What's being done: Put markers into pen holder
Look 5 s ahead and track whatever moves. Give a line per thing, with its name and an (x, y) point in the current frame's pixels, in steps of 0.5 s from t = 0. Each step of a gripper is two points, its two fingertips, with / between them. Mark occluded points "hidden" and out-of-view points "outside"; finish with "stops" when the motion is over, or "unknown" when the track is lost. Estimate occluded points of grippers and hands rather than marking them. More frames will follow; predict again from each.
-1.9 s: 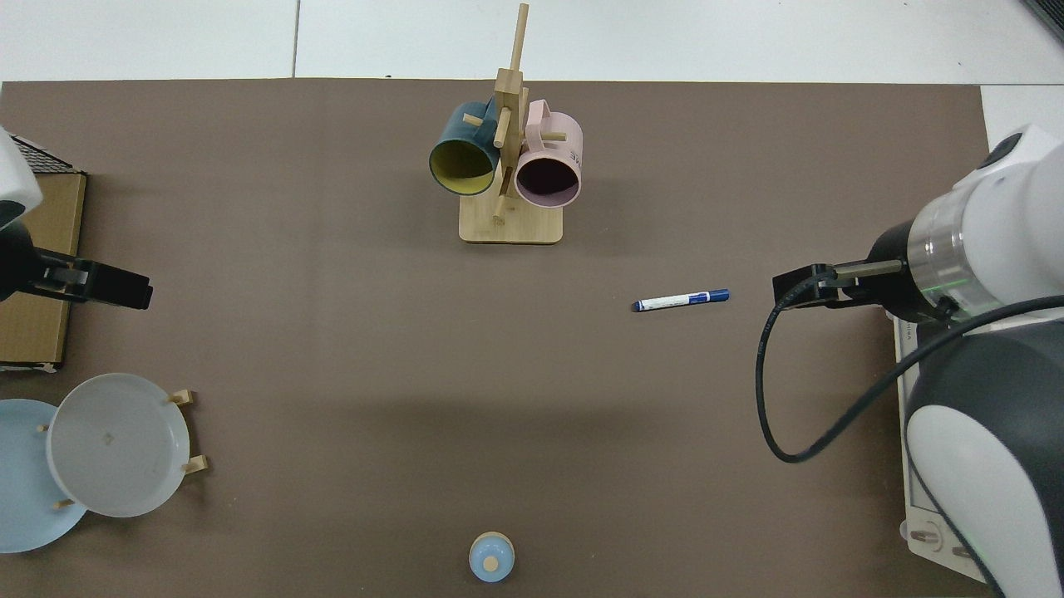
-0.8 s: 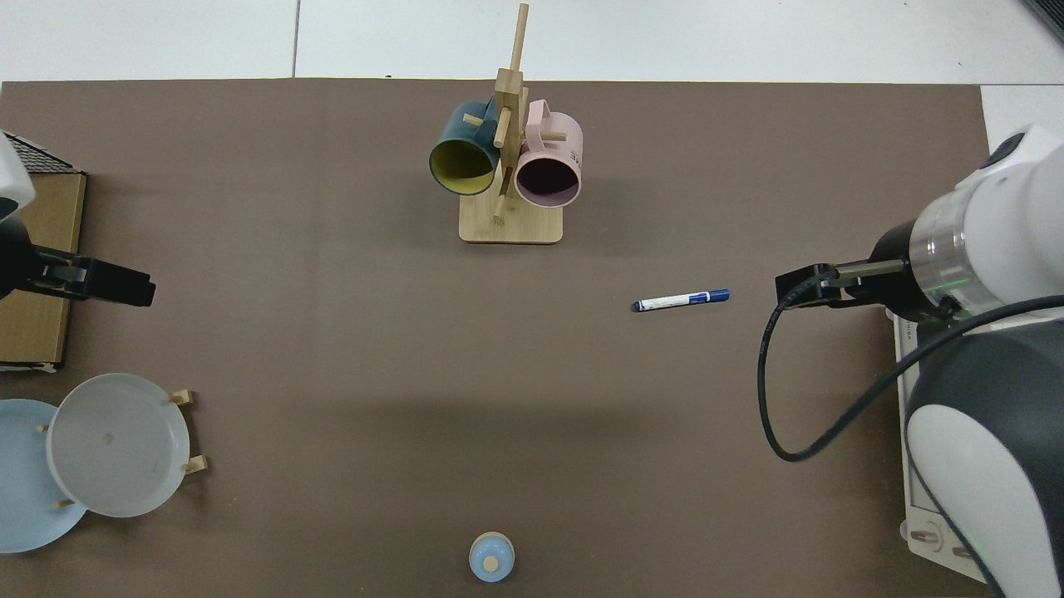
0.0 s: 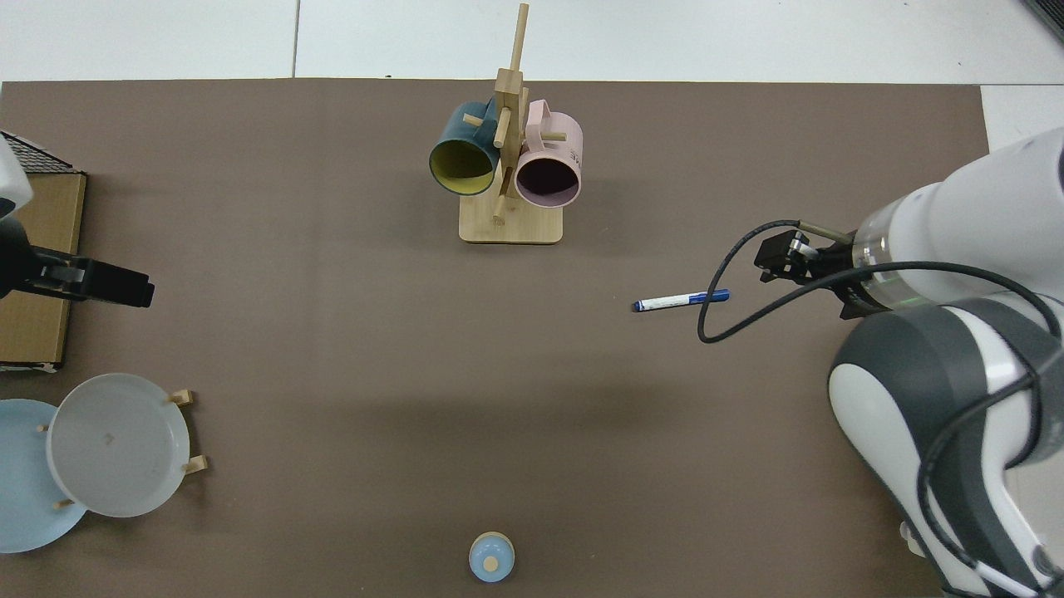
white marker with blue cap: (680, 301) (680, 301) (680, 301) (680, 301) (680, 301) (680, 298) (680, 295) (680, 294) (690, 306) (733, 338) (697, 354)
robot's left gripper: (145, 296)/(52, 282) (146, 299)/(53, 284) (144, 301)/(51, 287) (145, 303)/(53, 288) (146, 305)/(53, 291) (147, 311)/(55, 297) (148, 313)/(55, 298) (148, 313)/(56, 298) stops
robot's right gripper: (844, 309)/(769, 277) (763, 309)/(726, 251) (713, 312)/(692, 255) (696, 313)/(679, 259) (697, 314)/(680, 260) (703, 310)/(691, 273) (696, 298)/(691, 282) (694, 302)/(691, 292) (725, 318)/(720, 307) (766, 339)/(760, 326) (658, 387)/(654, 373)

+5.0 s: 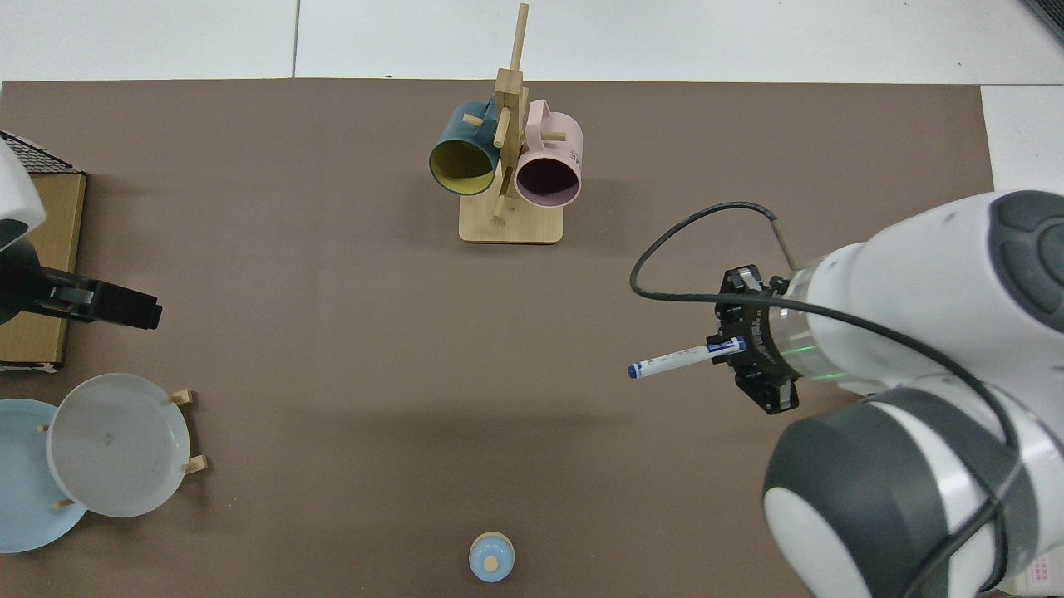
white marker with blue cap: (697, 354) (528, 421) (435, 400) (426, 396) (425, 392) (427, 391) (430, 381) (425, 373) (416, 360) (381, 342) (289, 316)
robot's left gripper: (154, 319)/(62, 303) (136, 341)/(77, 282) (214, 378)/(194, 300) (351, 410)/(339, 326) (404, 413)/(394, 337) (415, 404)/(407, 348) (418, 387)/(416, 370) (421, 380)/(418, 363) (414, 375)/(410, 358) (373, 358)/(369, 342) (252, 331)/(247, 315)
robot's right gripper: (657, 388)/(653, 373) (516, 437)/(514, 421) (456, 407)/(456, 392) (450, 403)/(450, 388) (451, 402)/(451, 387) (452, 399)/(452, 384) (452, 385)/(451, 370) (450, 408)/(449, 352) (530, 379)/(507, 299) (698, 313)/(639, 257) (791, 312)/(708, 285)

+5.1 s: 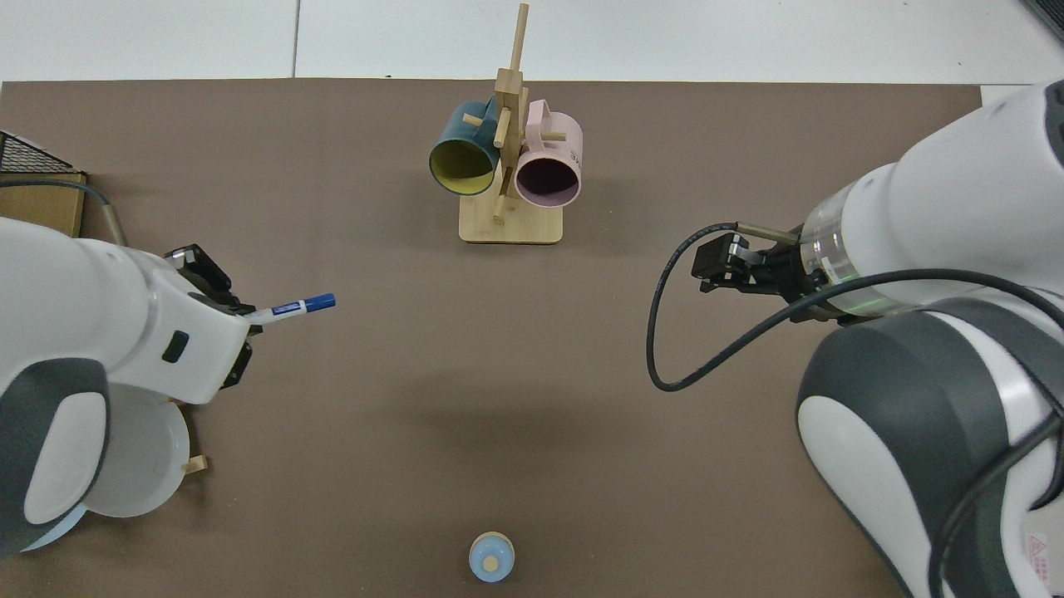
white marker with blue cap: (274, 312) (137, 283) hidden hidden hidden hidden hidden hidden hidden hidden hidden
robot's left gripper: (221, 327)/(216, 311) (5, 280)/outside outside outside outside outside outside outside outside outside outside
robot's right gripper: (800, 314)/(714, 291) (879, 305)/(789, 297) (897, 301)/(807, 295) (894, 302)/(804, 296) (901, 300)/(810, 295) (909, 300)/(818, 293) stops

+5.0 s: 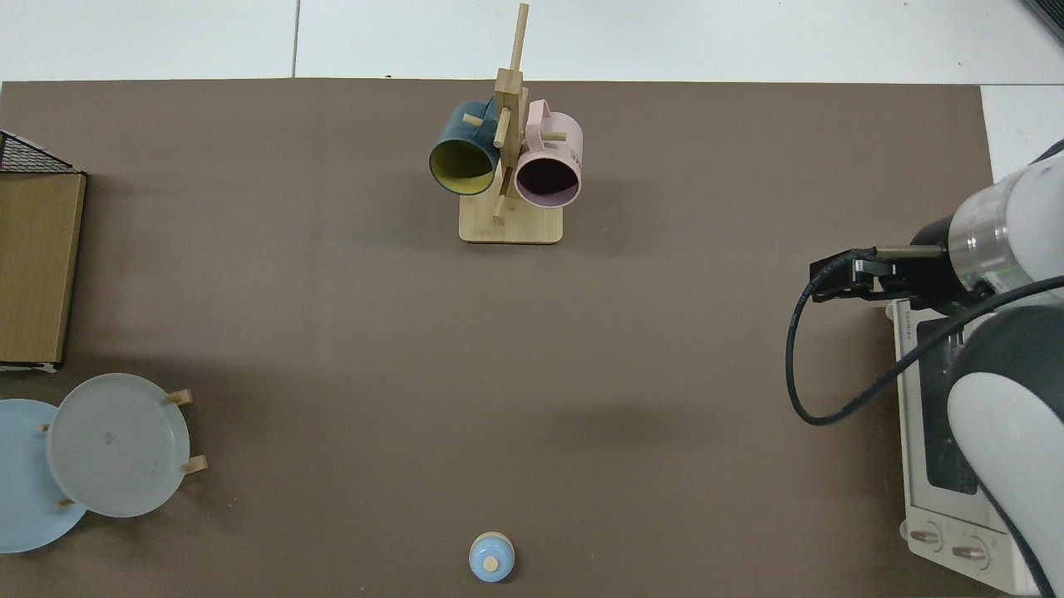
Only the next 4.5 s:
robot's left gripper: outside outside outside outside outside outside outside (86, 360)/(0, 318) (91, 339)/outside (96, 330)/(1, 303)

